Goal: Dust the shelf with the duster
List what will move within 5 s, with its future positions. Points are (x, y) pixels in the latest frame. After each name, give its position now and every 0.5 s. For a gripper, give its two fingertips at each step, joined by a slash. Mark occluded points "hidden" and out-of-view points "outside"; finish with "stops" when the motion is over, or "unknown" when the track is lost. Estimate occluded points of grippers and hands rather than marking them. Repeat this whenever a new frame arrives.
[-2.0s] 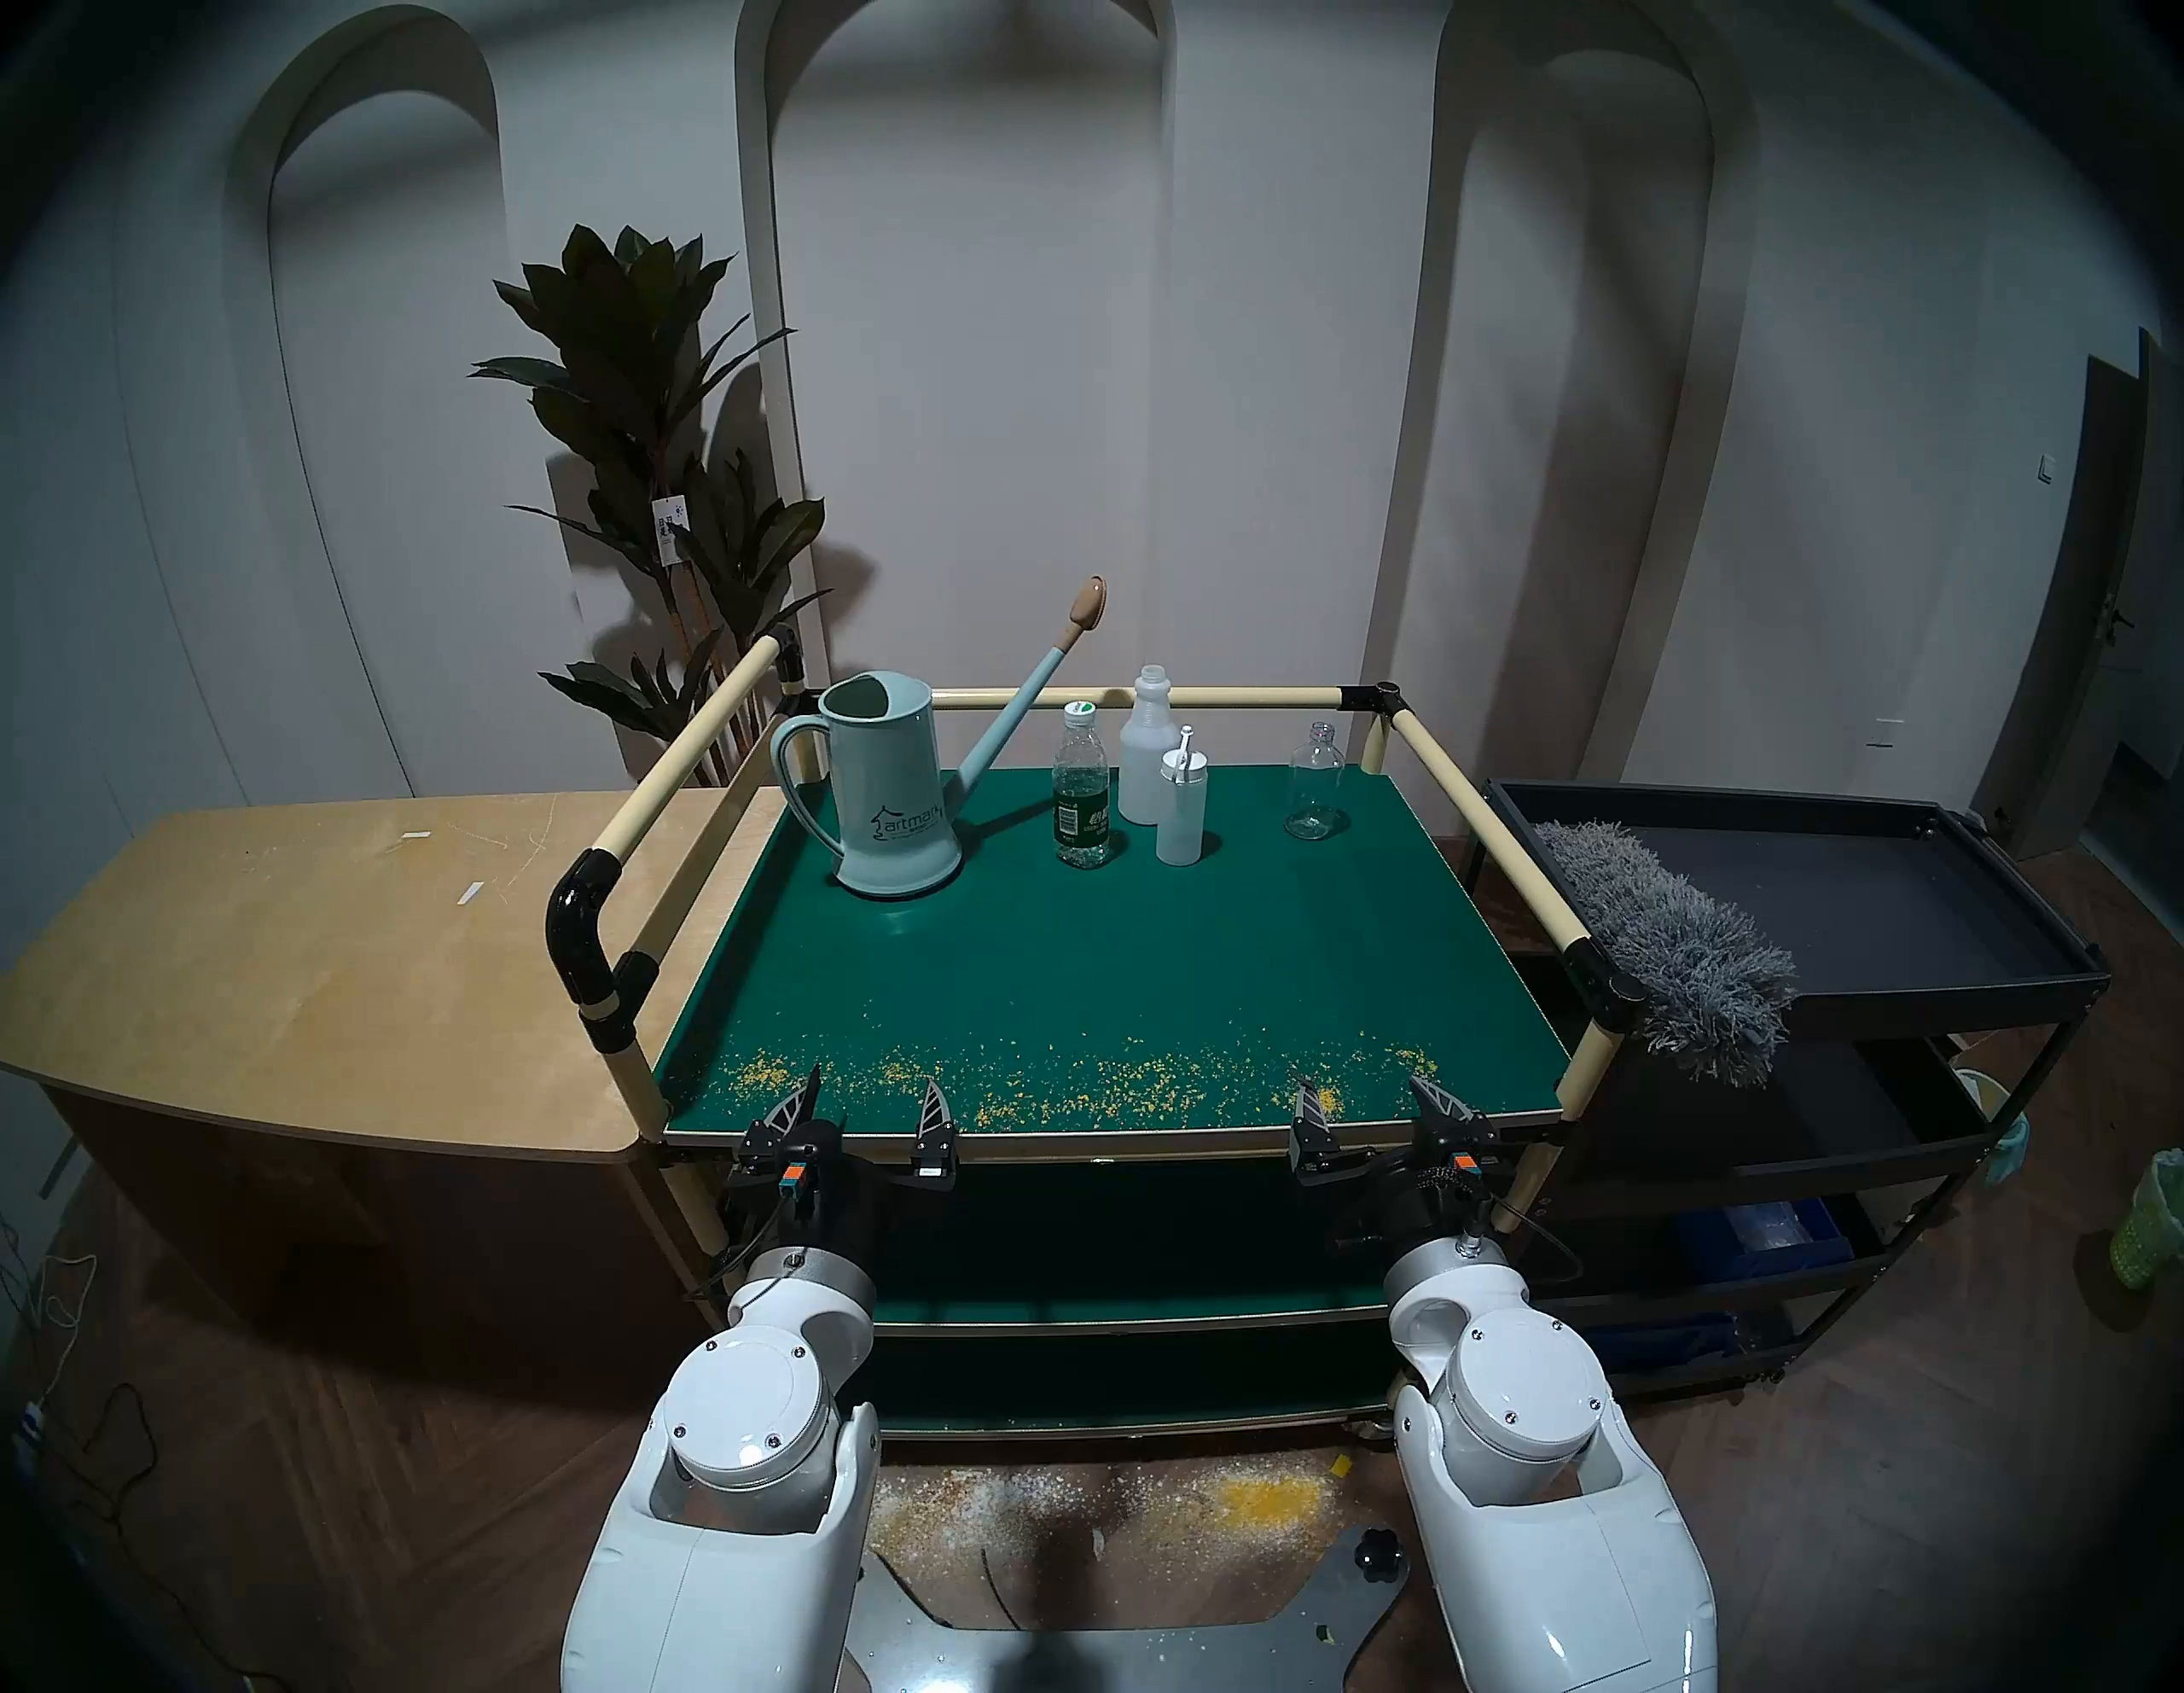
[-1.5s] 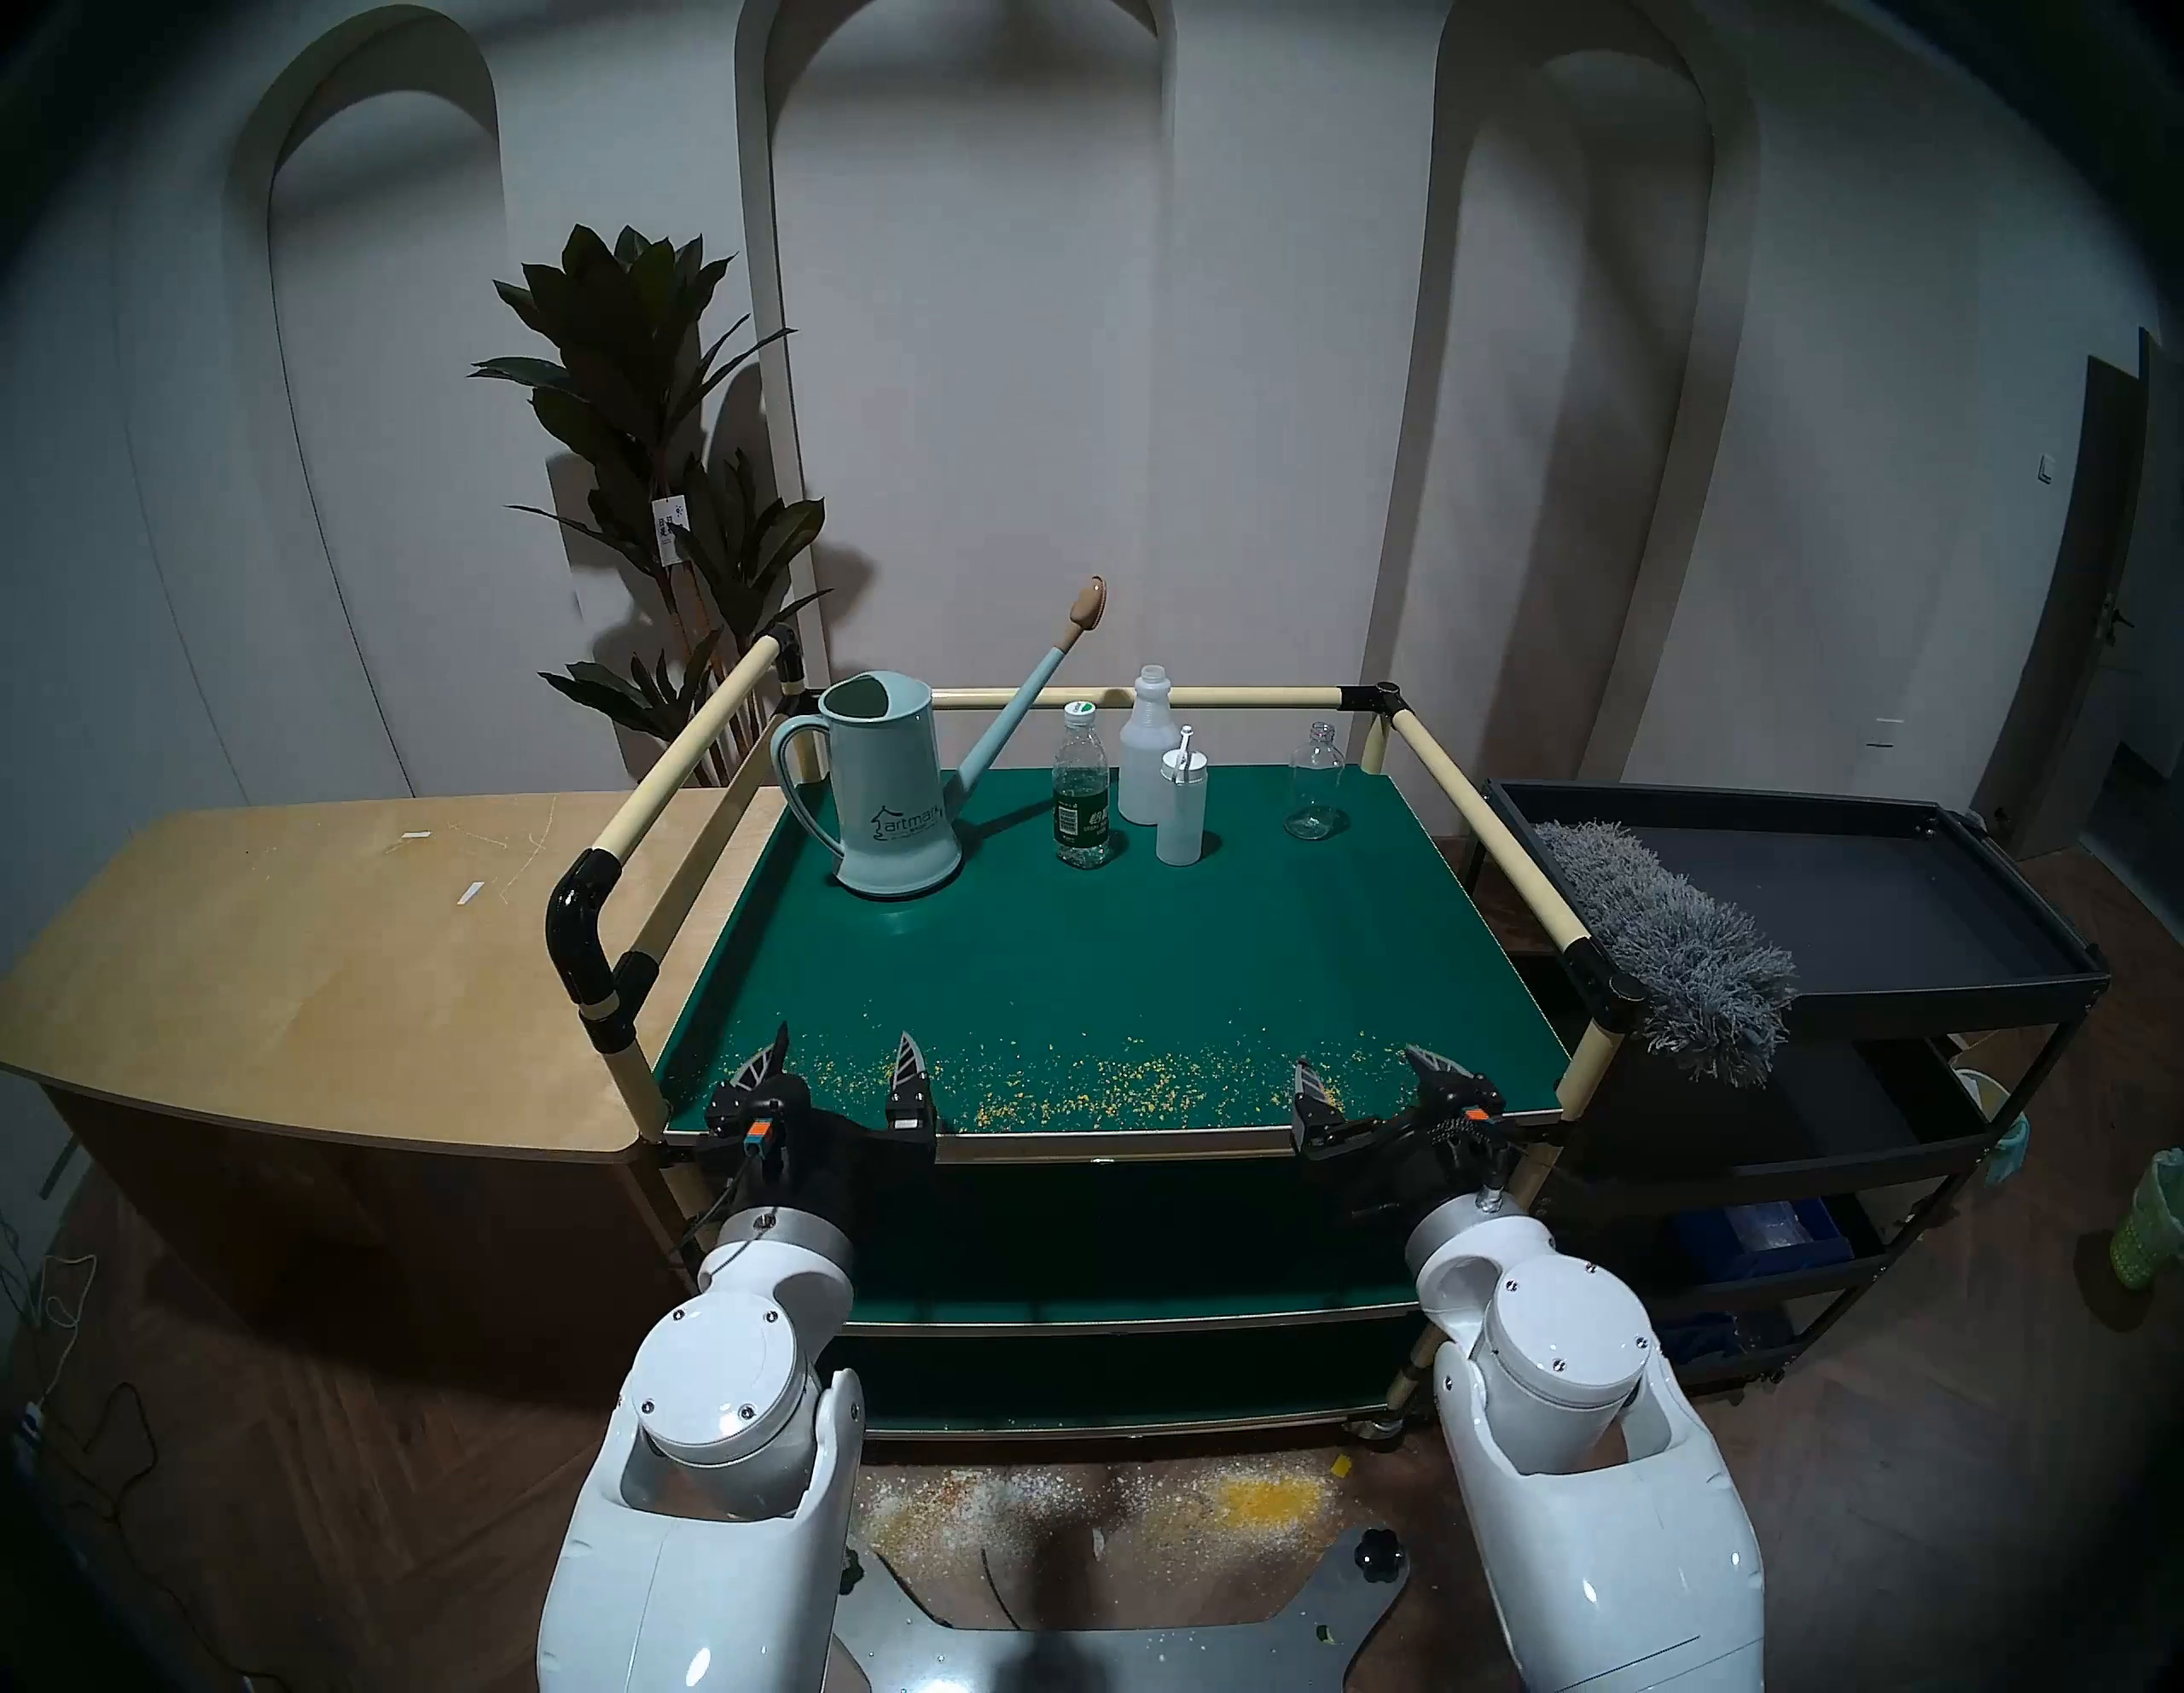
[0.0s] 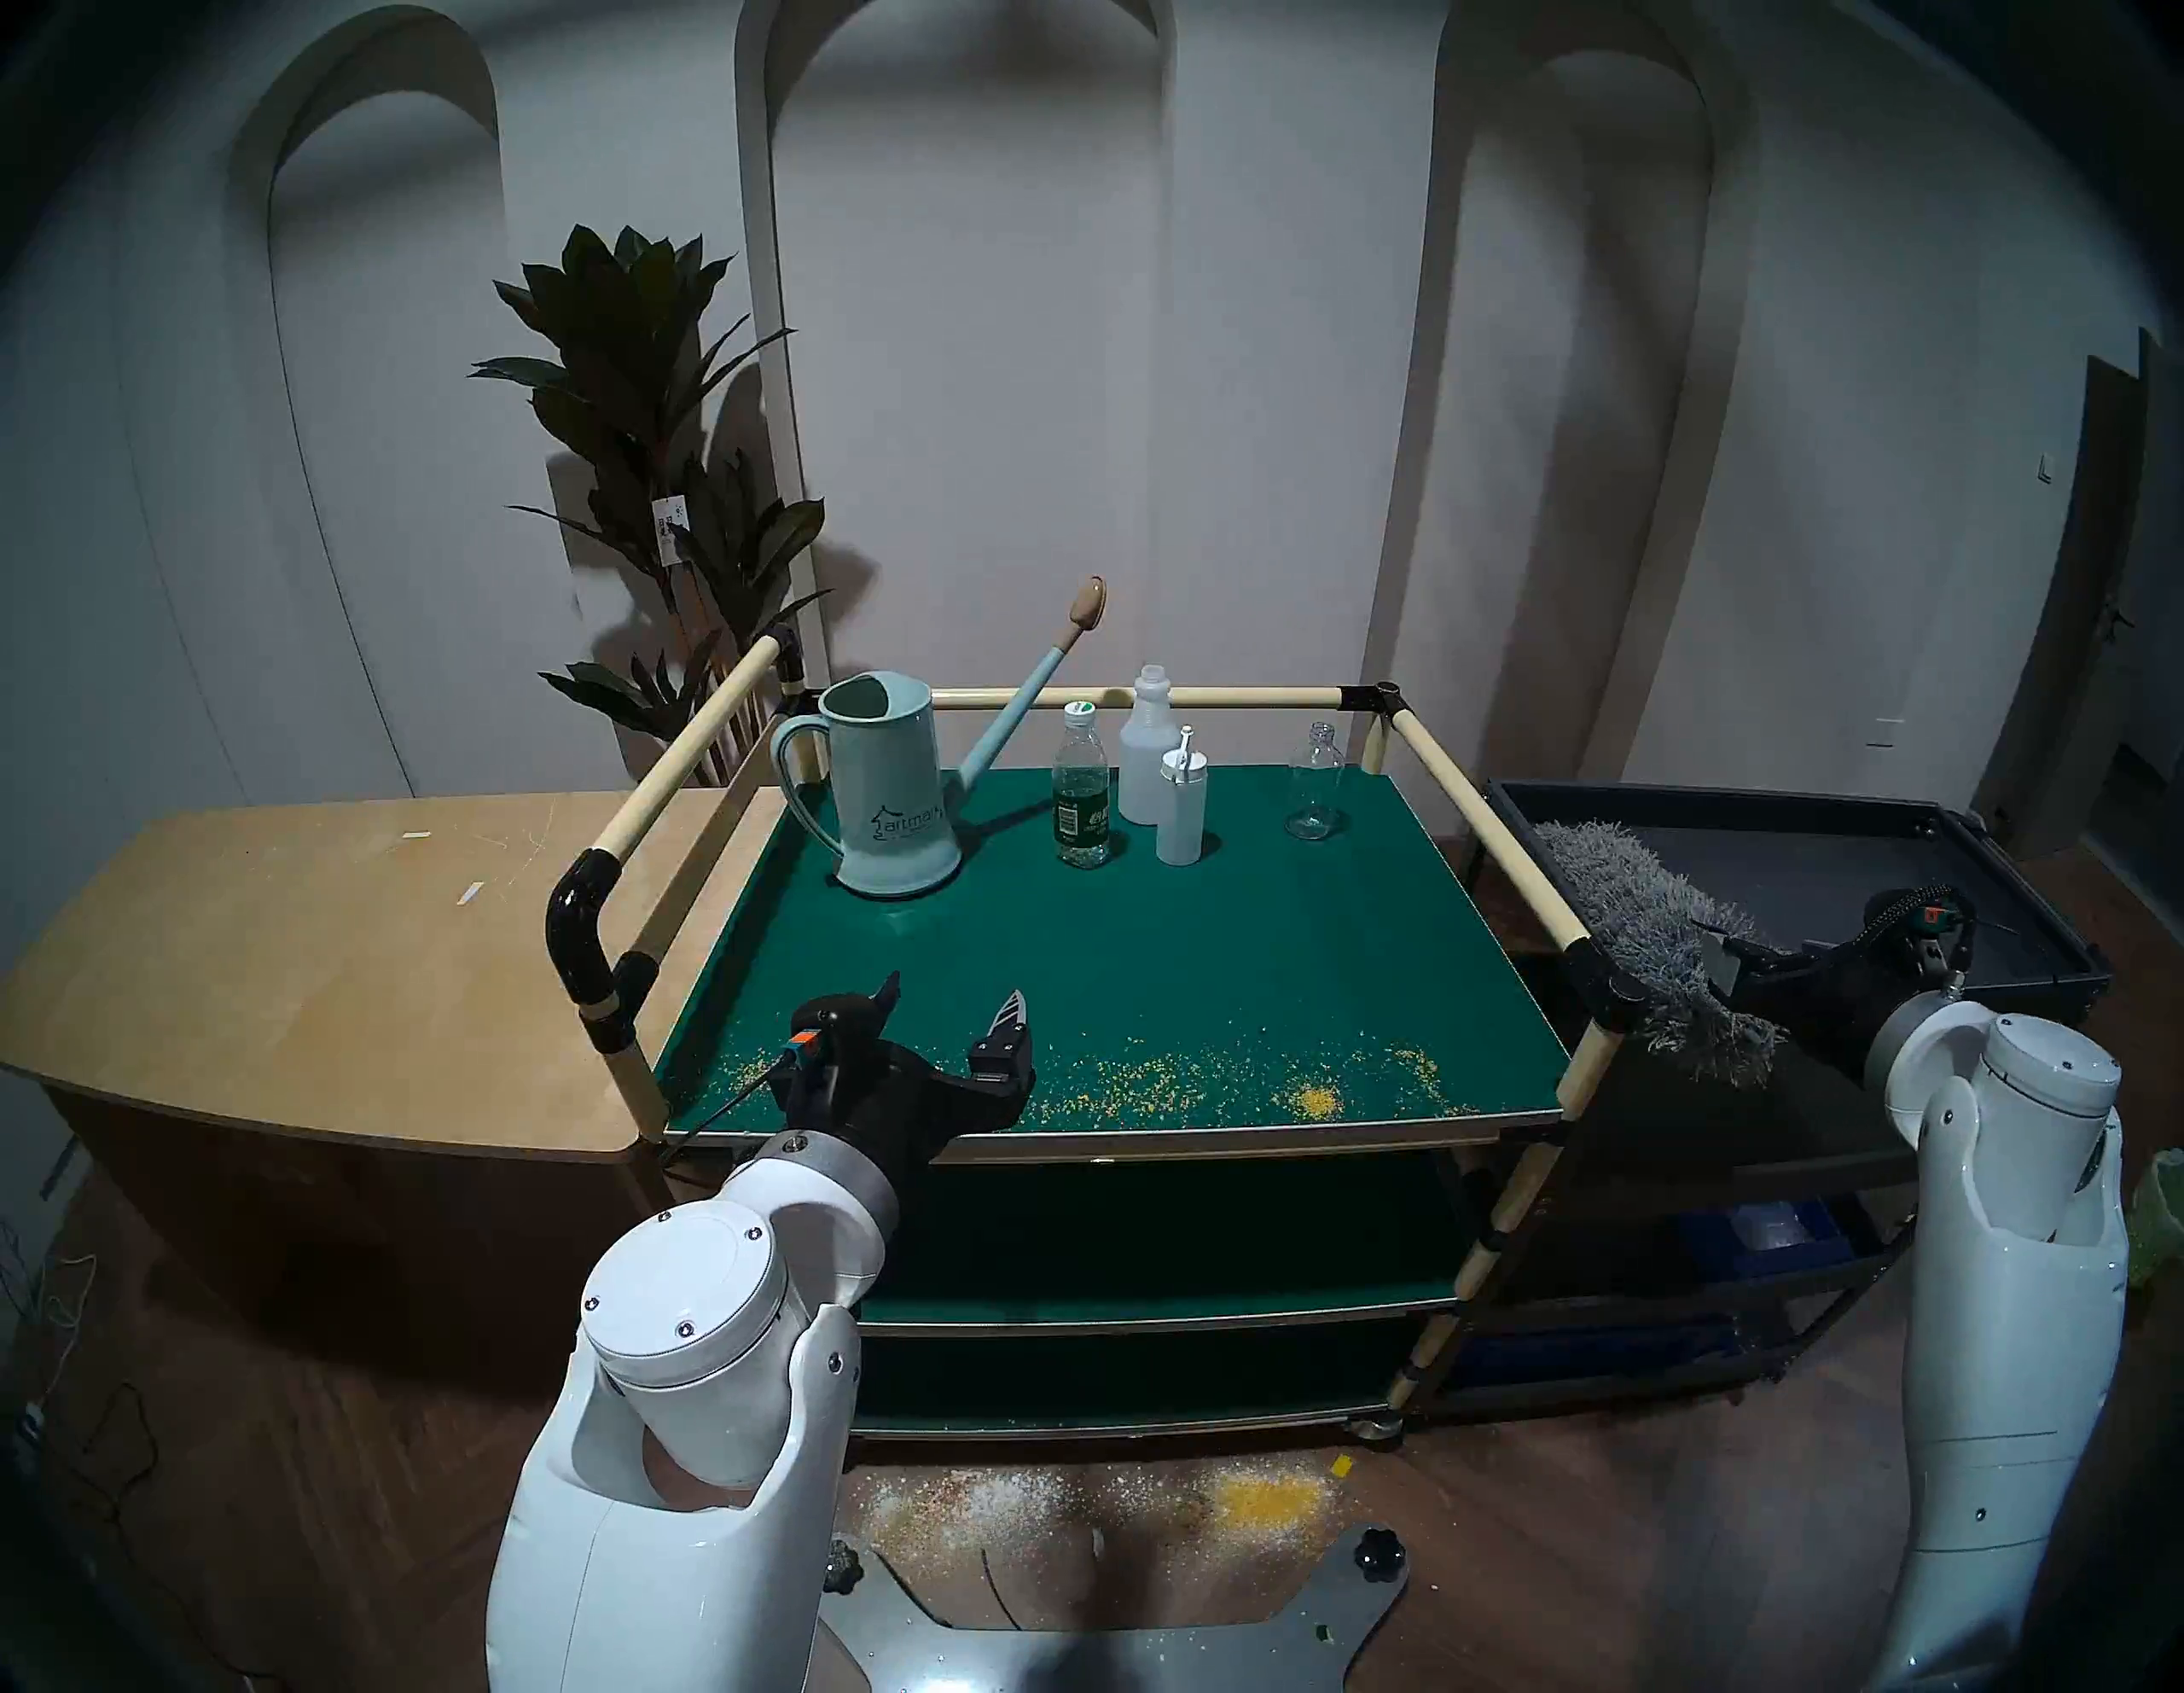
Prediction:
grey fluffy duster: (1662, 942) (1662, 942) (1659, 942) (1648, 932) (1643, 928) (1638, 925) (1621, 910) (1604, 894) (1616, 884) (1640, 850) (1586, 762)
robot's right gripper: (1789, 935)/(1695, 928) (1755, 935)/(1671, 926) (1744, 935)/(1656, 927) (1723, 959)/(1636, 952) (1722, 970)/(1634, 964) (1718, 966)/(1632, 959) (1706, 946)/(1625, 940) (1633, 923)/(1586, 922) (1606, 919)/(1596, 919) (1637, 858)/(1632, 857) (1612, 754)/(1607, 754)

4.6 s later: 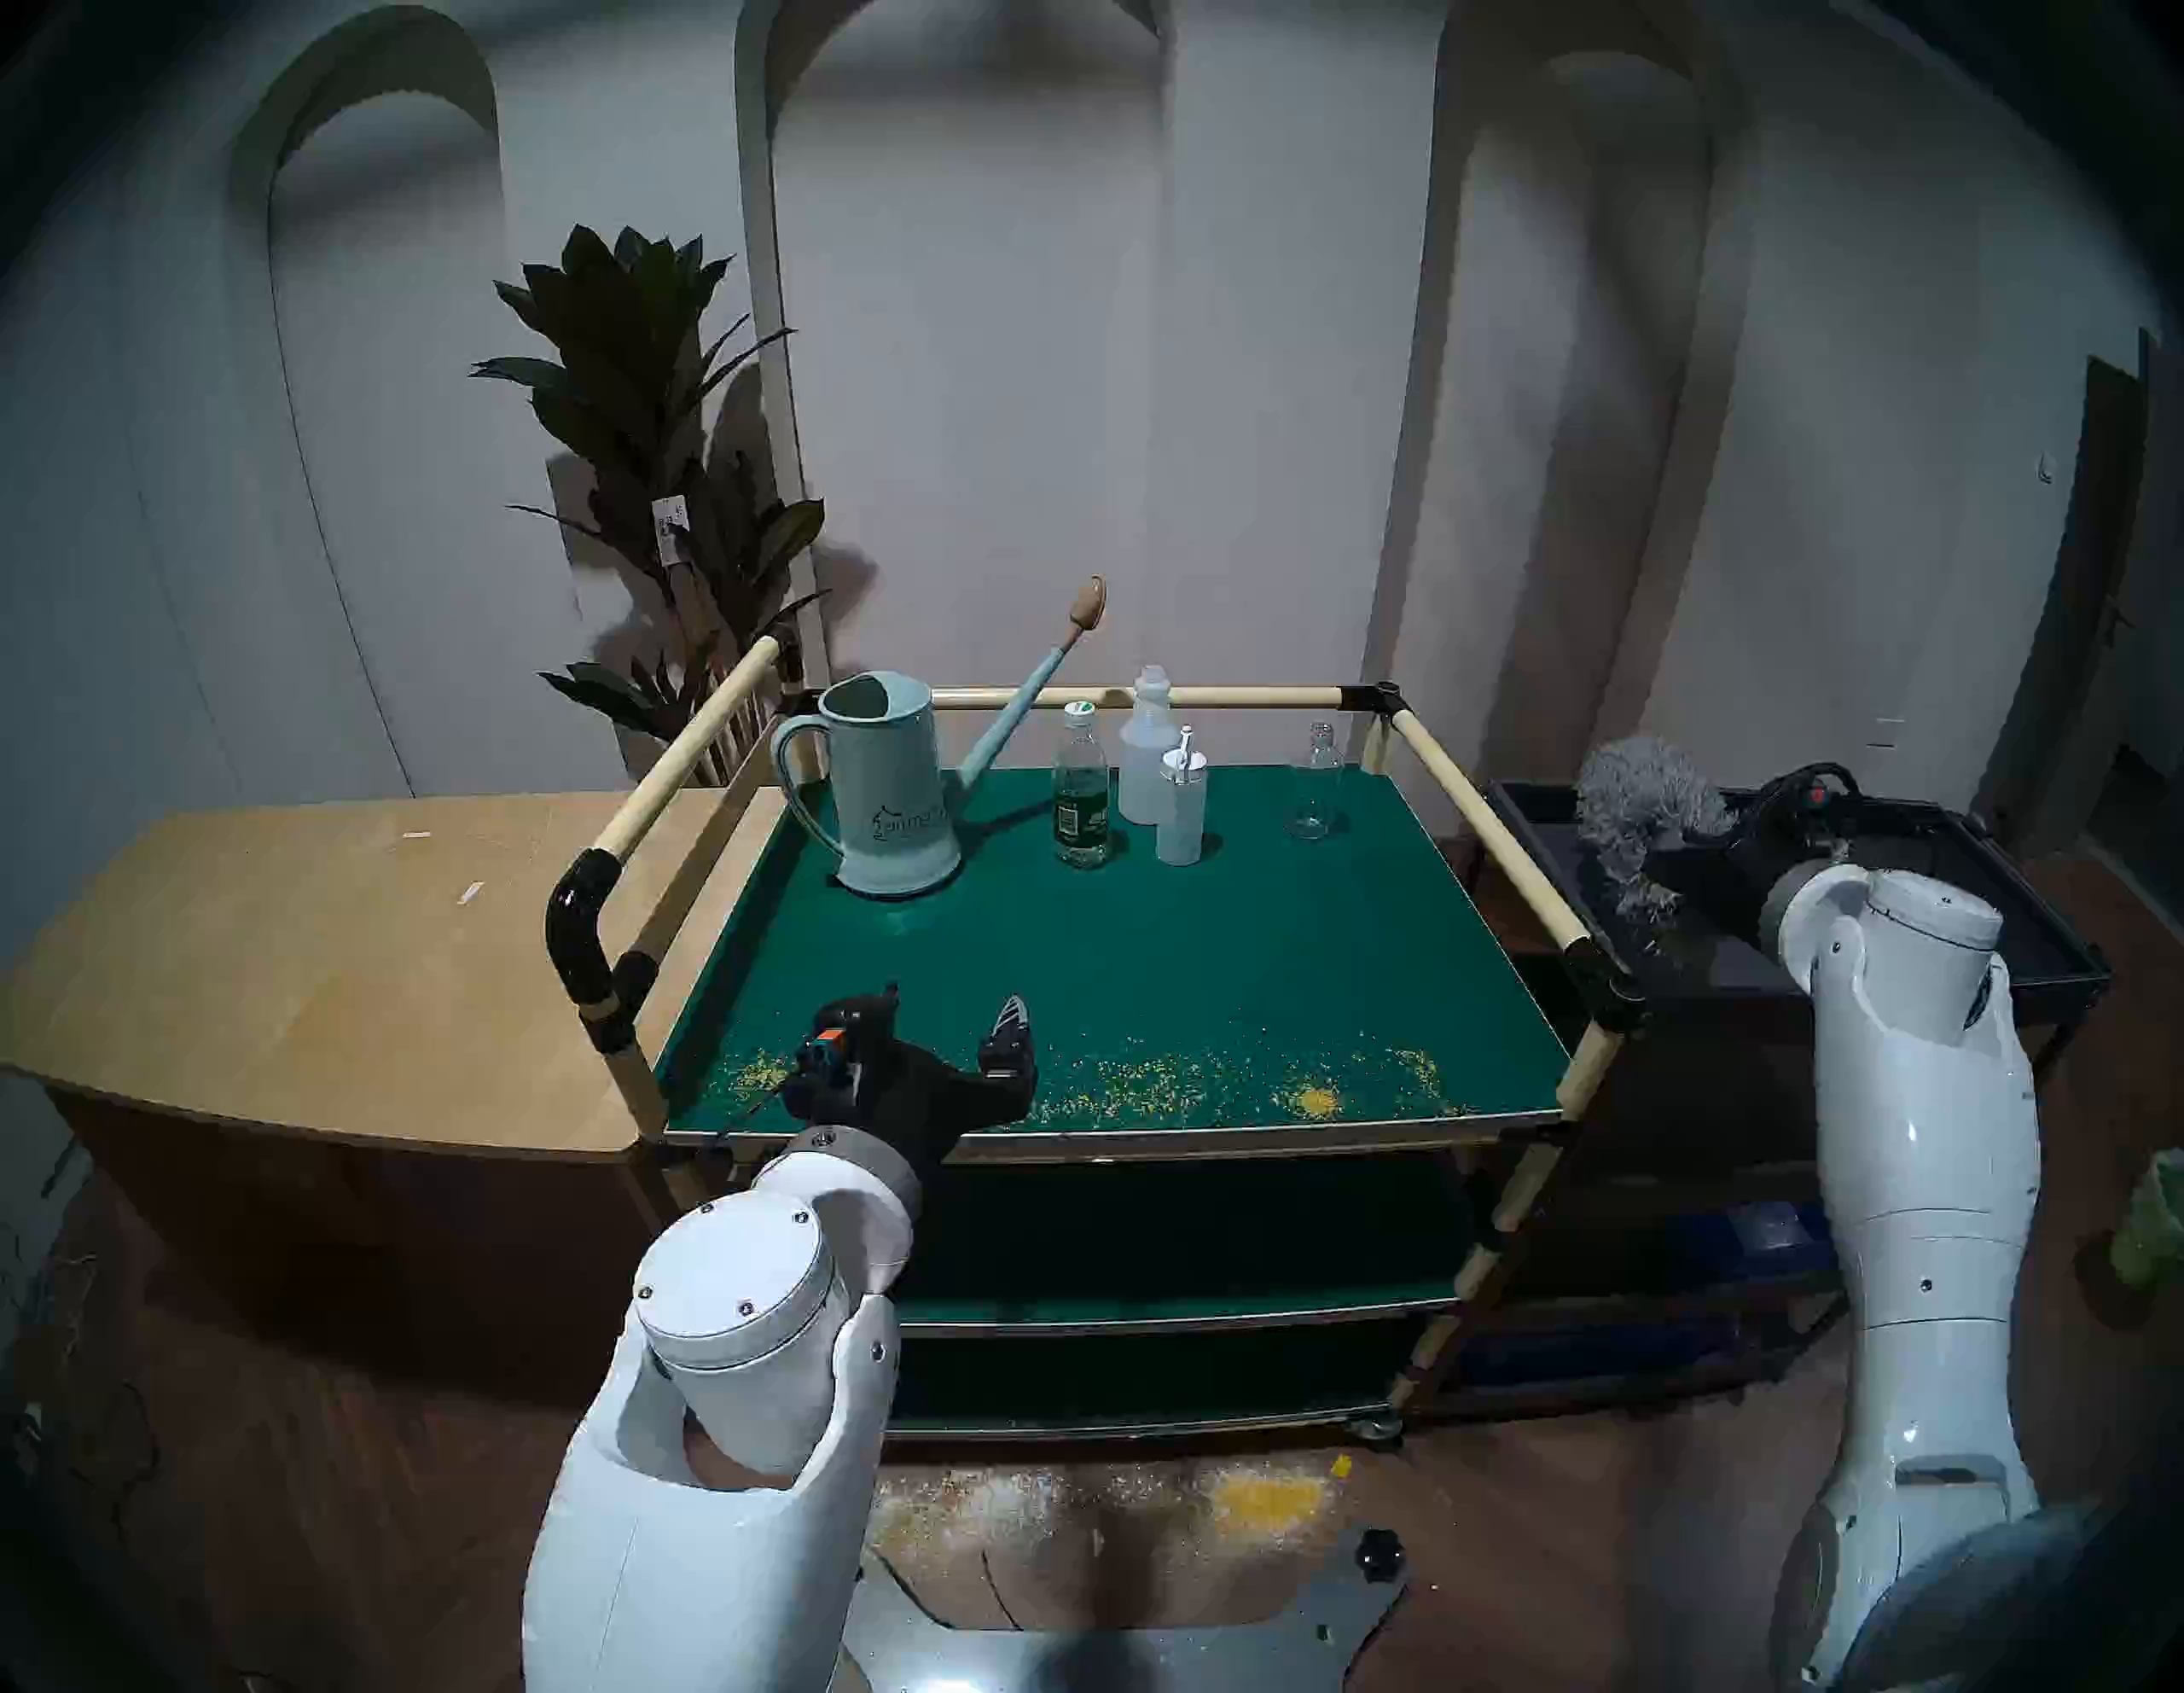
grey fluffy duster: (1648, 823) (1570, 747) (1488, 806) (1472, 871) (1456, 937) (1445, 979) (1470, 977) (1461, 994) (1428, 996) (1387, 997) (1331, 993)
robot's left gripper: (894, 1004)/(1003, 1002) (877, 998)/(988, 993) (832, 1005)/(943, 991) (802, 1006)/(914, 982) (799, 1001)/(910, 974) (808, 1006)/(917, 979) (820, 1010)/(928, 981) (830, 1031)/(938, 1000) (799, 1055)/(909, 1021) (759, 1083)/(871, 1042) (691, 1121)/(803, 1070)
robot's right gripper: (1648, 830)/(1642, 829) (1578, 755)/(1573, 755) (1503, 812)/(1498, 811) (1462, 935)/(1457, 935) (1469, 971)/(1465, 972) (1461, 1019)/(1457, 1022) (1500, 1014)/(1497, 1016) (1476, 1083)/(1473, 1085) (1434, 1092)/(1431, 1095) (1395, 1098)/(1392, 1100) (1342, 1102)/(1339, 1105)

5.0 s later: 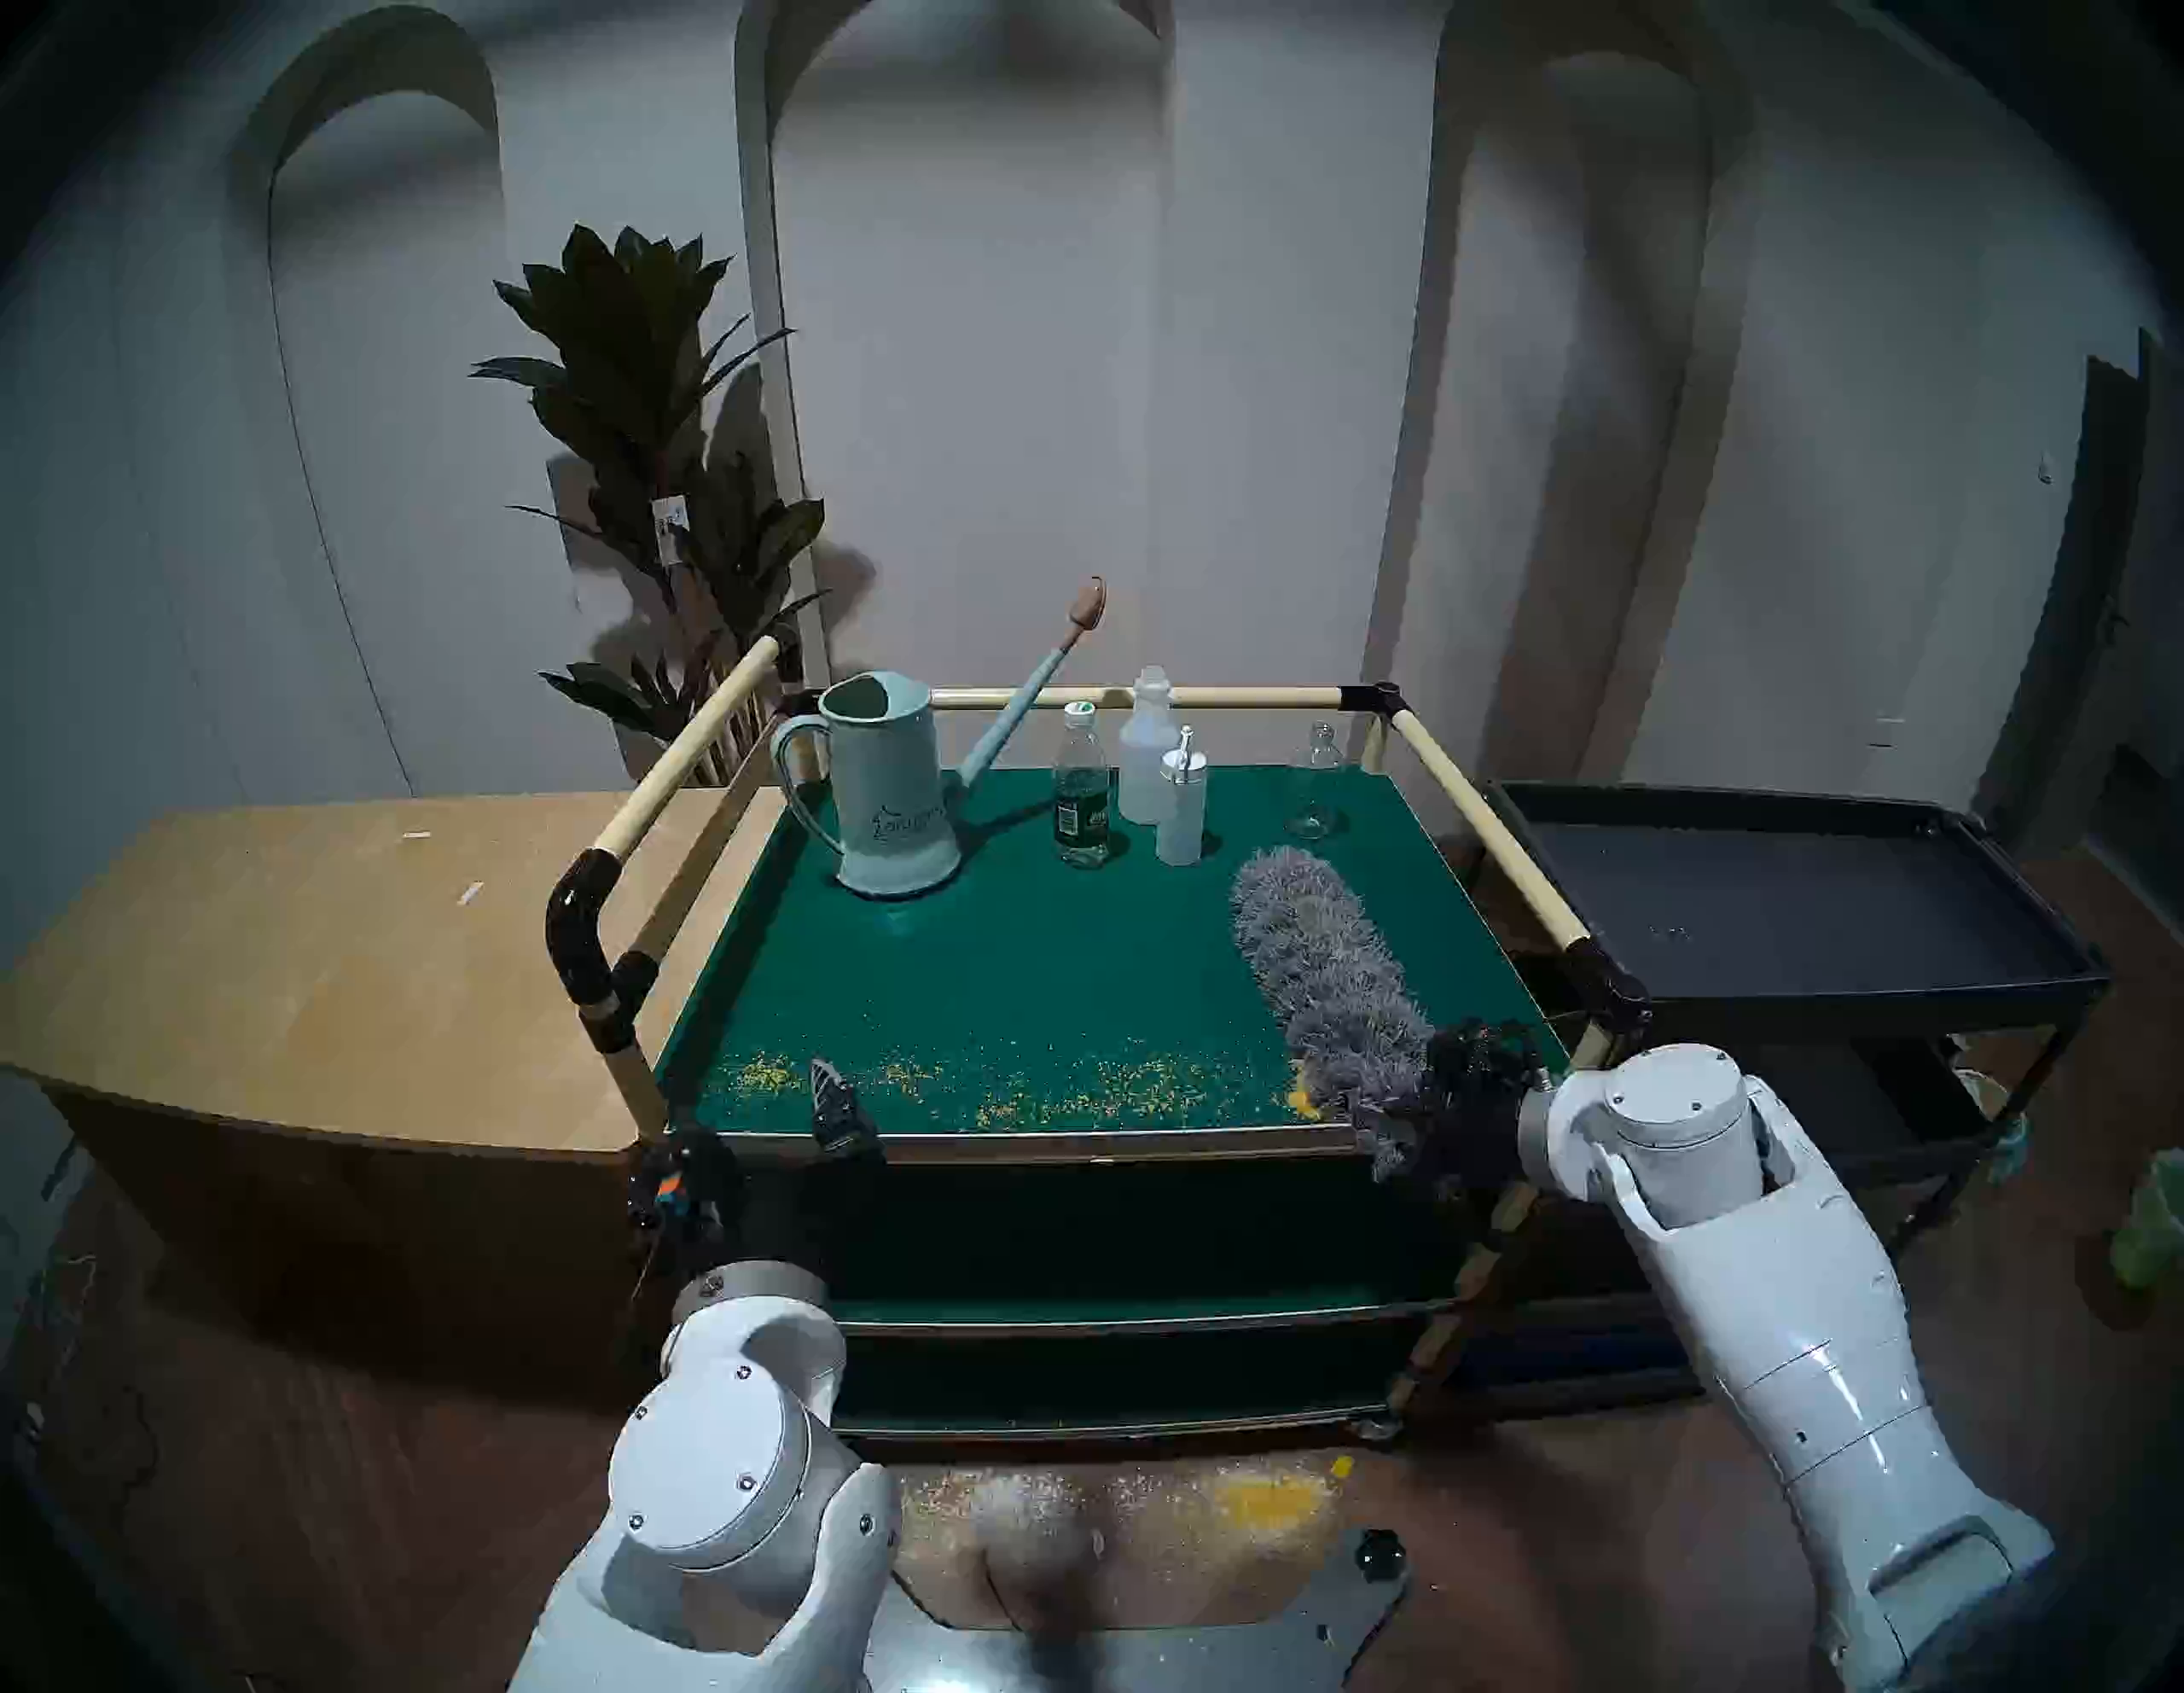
grey fluffy duster: (1331, 993) (1270, 993) (1211, 993) (1160, 993) (1124, 1005) (1089, 1014) (1056, 1016) (1025, 1013) (983, 1011) (953, 1014) (941, 1017)
yellow crumbs: (1082, 1092) (1058, 1092) (1027, 1092) (993, 1092) (965, 1092) (936, 1092) (911, 1092) (890, 1092) (870, 1092) (856, 1092) (851, 1092)
robot's left gripper: (691, 1121)/(803, 1070) (631, 1159)/(744, 1099) (600, 1176)/(713, 1112) (583, 1194)/(695, 1125) (568, 1200)/(682, 1131) (542, 1209)/(658, 1139) (524, 1221)/(640, 1149) (517, 1229)/(630, 1154) (513, 1232)/(624, 1153) (512, 1251)/(618, 1166) (508, 1265)/(611, 1177)
robot's right gripper: (1342, 1102)/(1339, 1105) (1283, 1103)/(1281, 1106) (1227, 1106)/(1225, 1110) (1183, 1110)/(1180, 1113) (1132, 1126)/(1130, 1130) (1097, 1138)/(1095, 1141) (1060, 1141)/(1057, 1144) (1033, 1135)/(1030, 1138) (995, 1131)/(993, 1134) stops

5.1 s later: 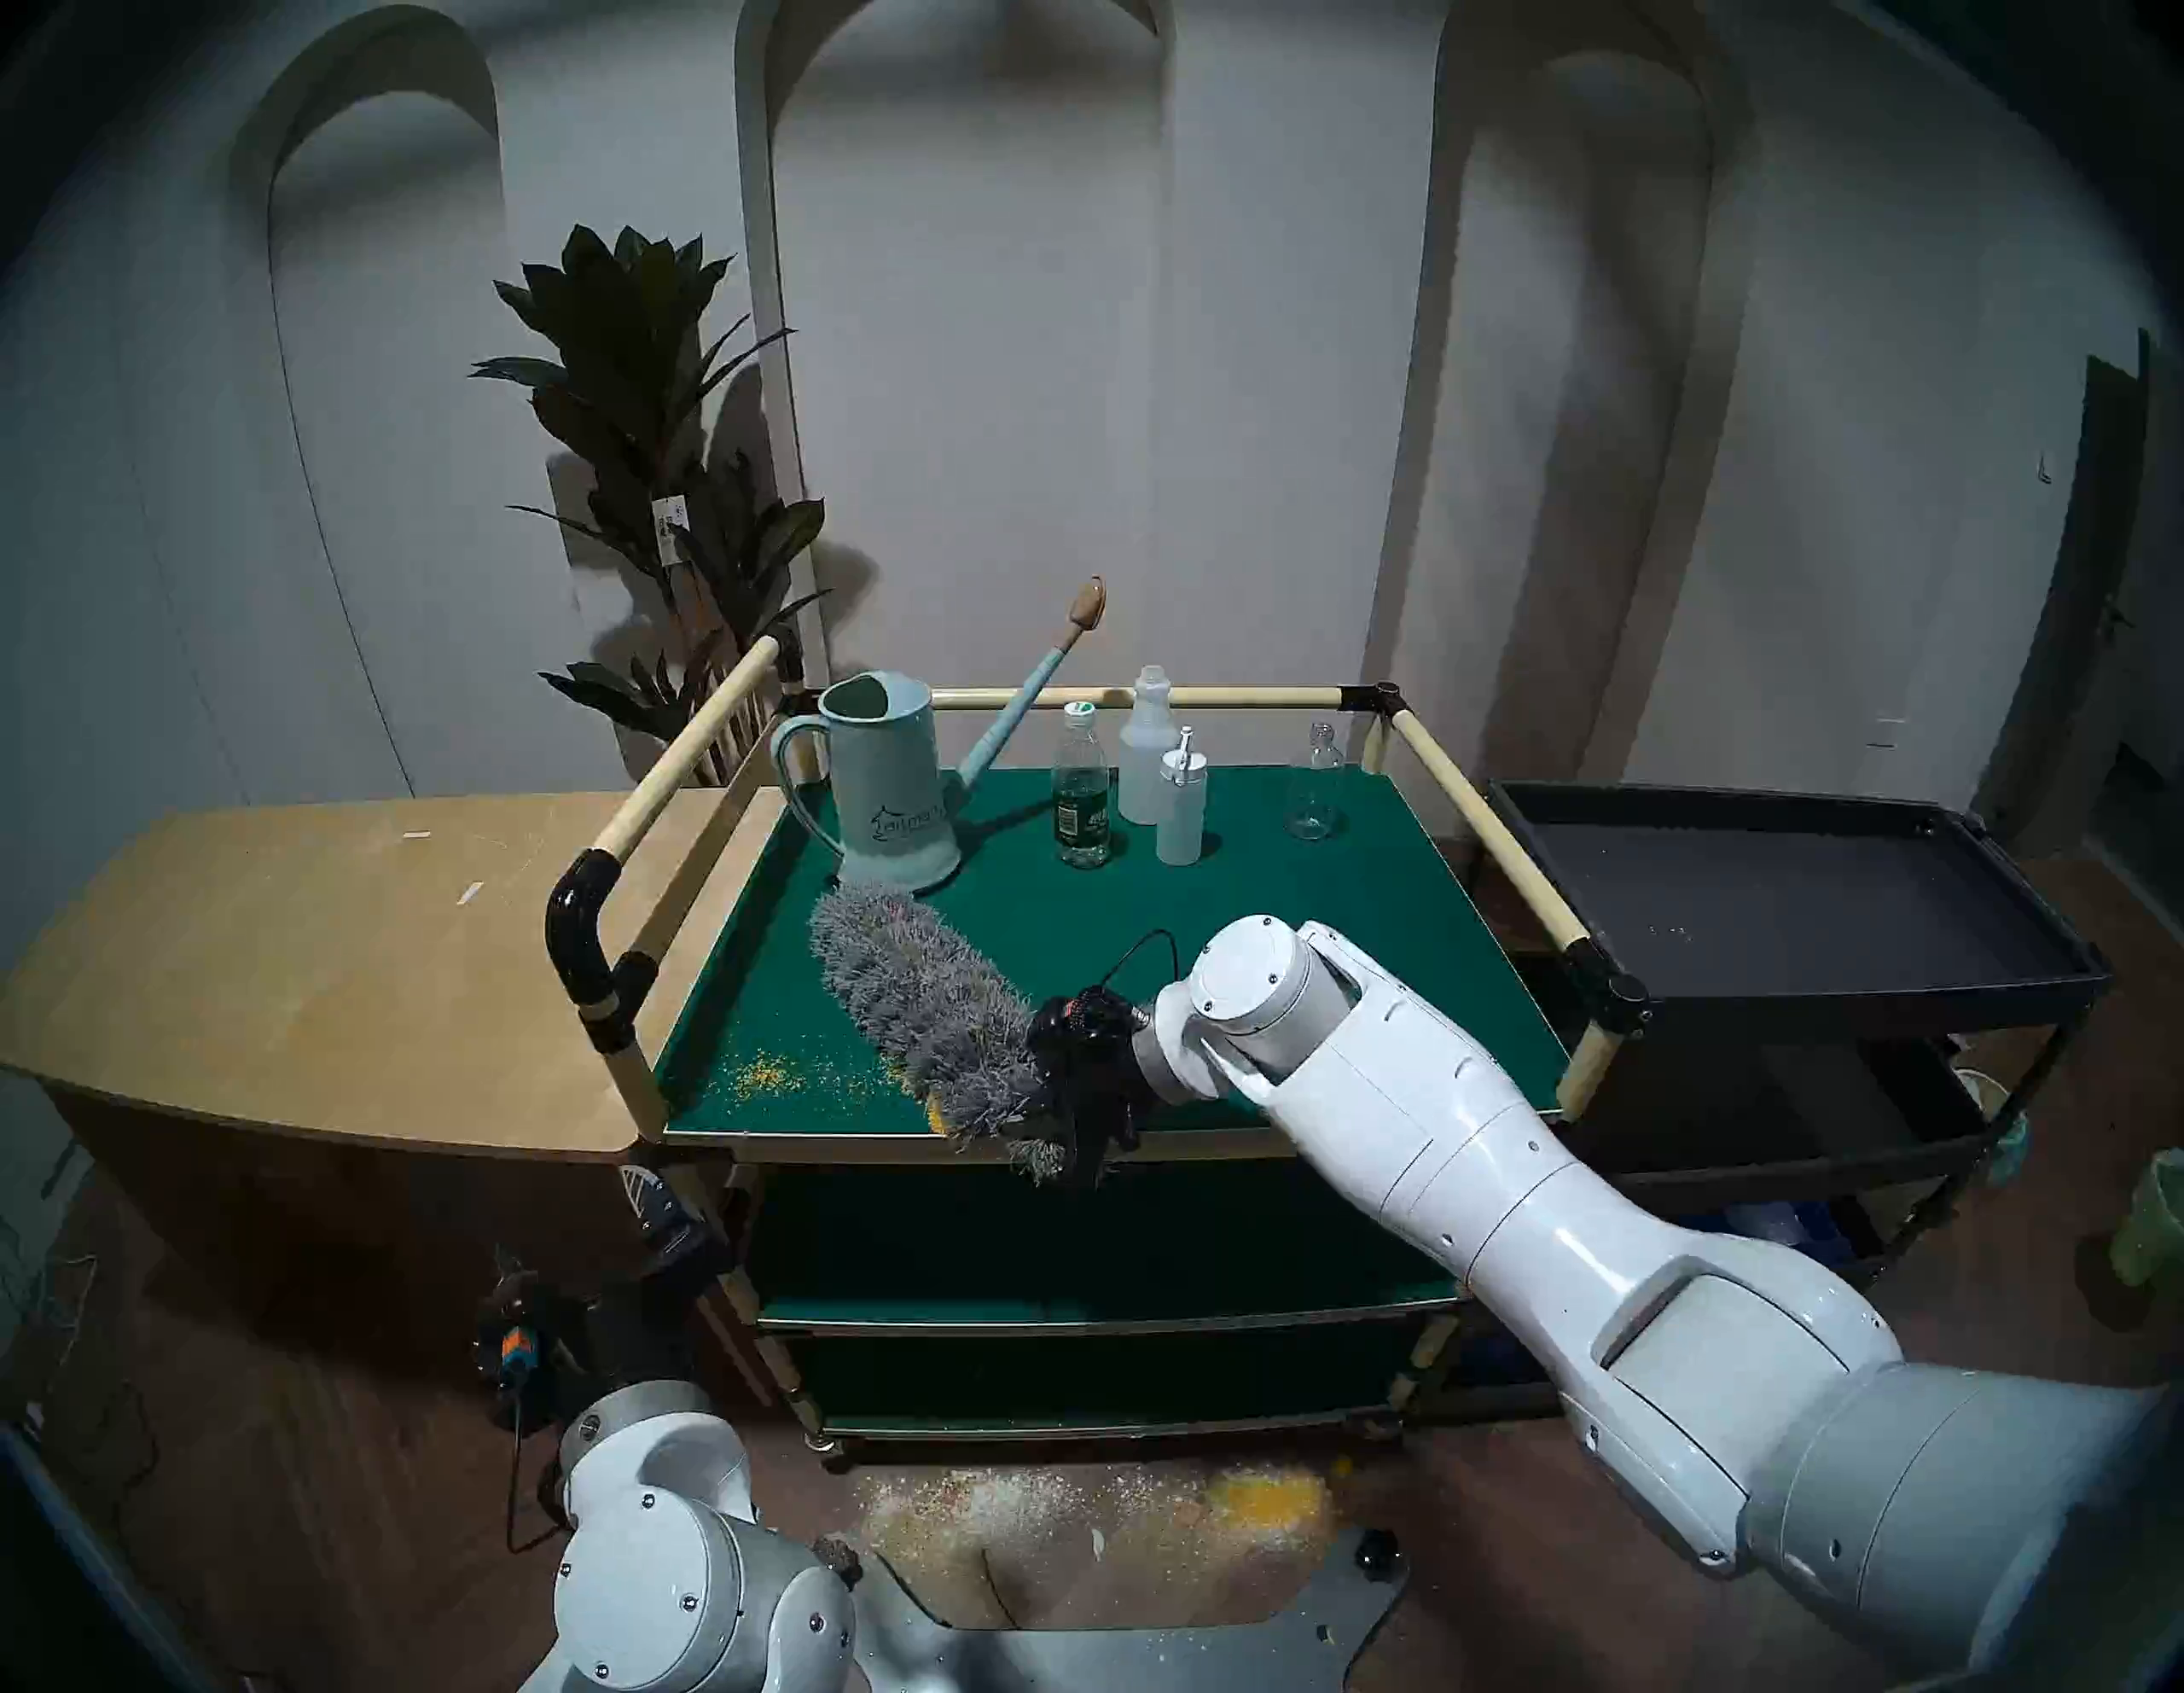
grey fluffy duster: (938, 1017) (938, 1017) (938, 1021) (921, 1031) (940, 1186) (958, 1341) (964, 1341) (951, 1109) (938, 877) (917, 954) (904, 1011)
yellow crumbs: (850, 1092) (850, 1092) (846, 1092) (840, 1096) (811, 1096) (782, 1096) (764, 1096) stops
robot's left gripper: (510, 1268)/(612, 1180) (522, 1285)/(622, 1194) (527, 1313)/(623, 1219) (528, 1355)/(619, 1256) (515, 1396)/(599, 1289) (520, 1388)/(605, 1283) (510, 1375)/(595, 1273) (516, 1347)/(607, 1246) (536, 1301)/(638, 1207) (521, 1298)/(620, 1204) (525, 1313)/(618, 1216)
robot's right gripper: (984, 1128)/(983, 1133) (981, 1129)/(981, 1134) (979, 1133)/(980, 1137) (976, 1141)/(977, 1145) (979, 1229)/(981, 1233) (977, 1298)/(981, 1301) (987, 1345)/(990, 1348) (988, 1067)/(990, 1071) (1026, 836)/(1026, 840) (979, 965)/(979, 968) (968, 1030)/(968, 1033)

